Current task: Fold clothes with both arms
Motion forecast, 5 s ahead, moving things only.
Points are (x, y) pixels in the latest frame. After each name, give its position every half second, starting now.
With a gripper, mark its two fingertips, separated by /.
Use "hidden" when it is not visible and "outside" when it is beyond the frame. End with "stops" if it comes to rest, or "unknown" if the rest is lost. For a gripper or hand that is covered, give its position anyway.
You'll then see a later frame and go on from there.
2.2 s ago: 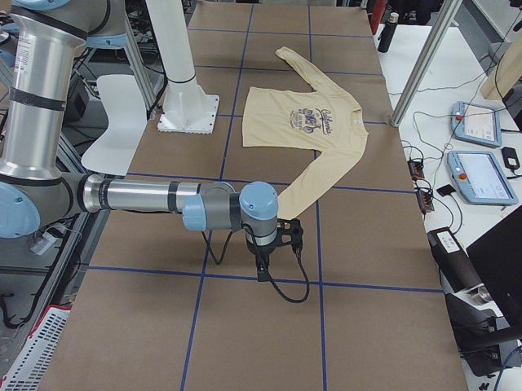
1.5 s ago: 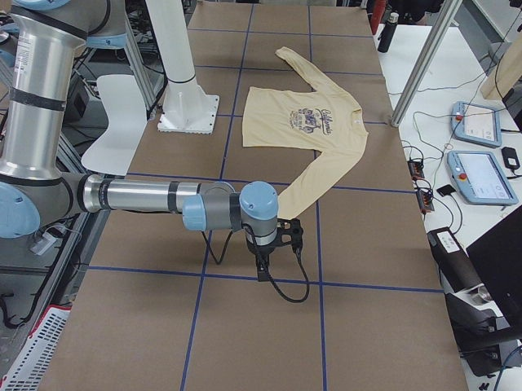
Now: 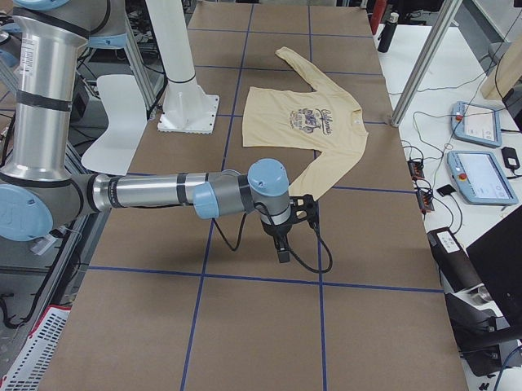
robot's right gripper: (279, 232)/(284, 259) (295, 217)/(303, 243) (295, 203)/(303, 228) (282, 194)/(286, 217) (275, 195)/(277, 215) (270, 196)/(271, 211) (269, 203)/(270, 215) (268, 207)/(268, 217) (268, 212)/(268, 216) (272, 209)/(272, 209) (300, 173)/(300, 173)

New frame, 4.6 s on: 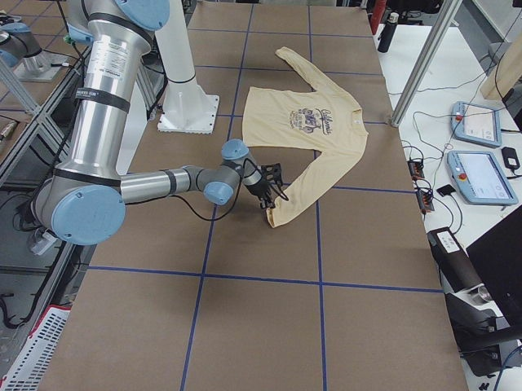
pale yellow long-sleeve shirt: (311, 130) (312, 125) (311, 120) (311, 116) stops
robot's left gripper: outside outside outside outside outside outside outside outside (304, 6)/(297, 12) (296, 24)/(291, 31) (290, 37)/(286, 45)
robot's right gripper: (274, 206)/(274, 206) (307, 160)/(307, 161) (329, 102)/(329, 102) (337, 73)/(337, 74) (332, 65)/(332, 65) (325, 56)/(324, 59) (327, 42)/(325, 52) (327, 51)/(325, 61) (316, 94)/(320, 107) (302, 145)/(310, 163) (288, 178)/(296, 198)

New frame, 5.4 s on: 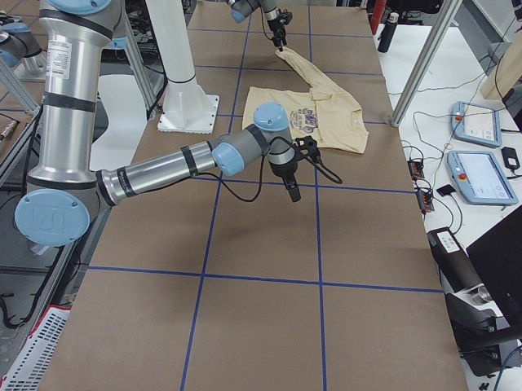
robot's left gripper: (285, 45)/(282, 52) (282, 50)/(279, 55) (280, 51)/(277, 55) (279, 52)/(277, 55) (279, 52)/(279, 52) (289, 49)/(289, 49) (308, 57)/(308, 57) (333, 77)/(333, 77) (336, 104)/(336, 104) (330, 115)/(332, 120) (325, 109)/(326, 120)

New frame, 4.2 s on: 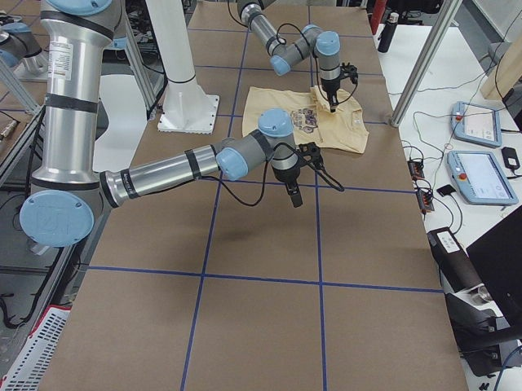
robot's left gripper: (333, 111)/(333, 112) (329, 113)/(332, 122) (320, 105)/(320, 116) (300, 76)/(295, 85) (278, 65)/(274, 73) (257, 79)/(258, 86) (252, 83)/(254, 90) (252, 86)/(253, 91) stops
robot's right gripper: (289, 184)/(297, 205) (291, 182)/(299, 203) (297, 163)/(304, 184) (288, 135)/(290, 153) (269, 129)/(268, 145) (264, 130)/(261, 145) (263, 126)/(260, 141) stops

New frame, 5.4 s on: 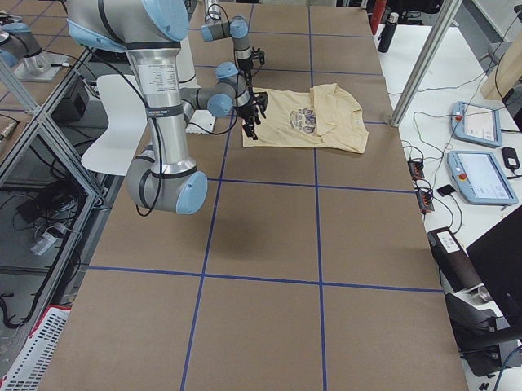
pale yellow long-sleeve shirt: (306, 119) (306, 119) (306, 119) (306, 119) (306, 119) (306, 119) (306, 118) (307, 117) (288, 112) (278, 113) (278, 117)
robot's left gripper: (251, 89)/(251, 91) (250, 90)/(250, 90) (250, 90)/(250, 90) (250, 90)/(250, 90) (250, 90)/(250, 90) (250, 89)/(250, 90) (250, 89)/(250, 89) (249, 87)/(249, 88) (238, 65)/(238, 66) (220, 49)/(220, 49) (245, 64)/(245, 65)
robot's right gripper: (259, 125)/(256, 139) (258, 128)/(255, 142) (254, 133)/(251, 147) (250, 141)/(249, 147) (248, 142)/(246, 148) (247, 143)/(246, 148) (247, 144)/(246, 147) (247, 138)/(247, 138) (232, 114)/(232, 114) (210, 97)/(210, 98) (251, 111)/(251, 111)

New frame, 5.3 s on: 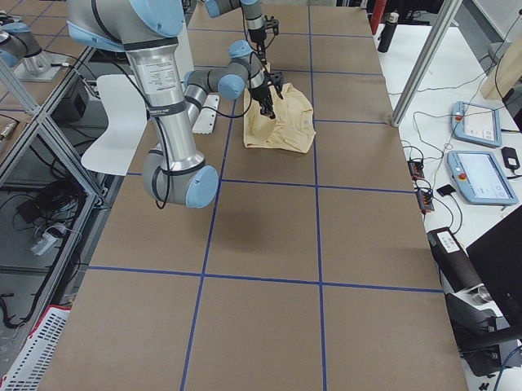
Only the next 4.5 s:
robot's left gripper: (265, 65)/(265, 65) (284, 64)/(284, 64) (294, 77)/(294, 77) (297, 80)/(297, 81) (295, 72)/(294, 79) (273, 76)/(271, 84) (263, 83)/(262, 89) (260, 87)/(259, 91) (258, 89)/(257, 92) (254, 92)/(254, 93)
robot's right gripper: (273, 118)/(273, 118) (291, 118)/(291, 119) (297, 130)/(297, 130) (305, 138)/(305, 139) (309, 129)/(309, 140) (304, 134)/(306, 150) (302, 141)/(305, 157) stops

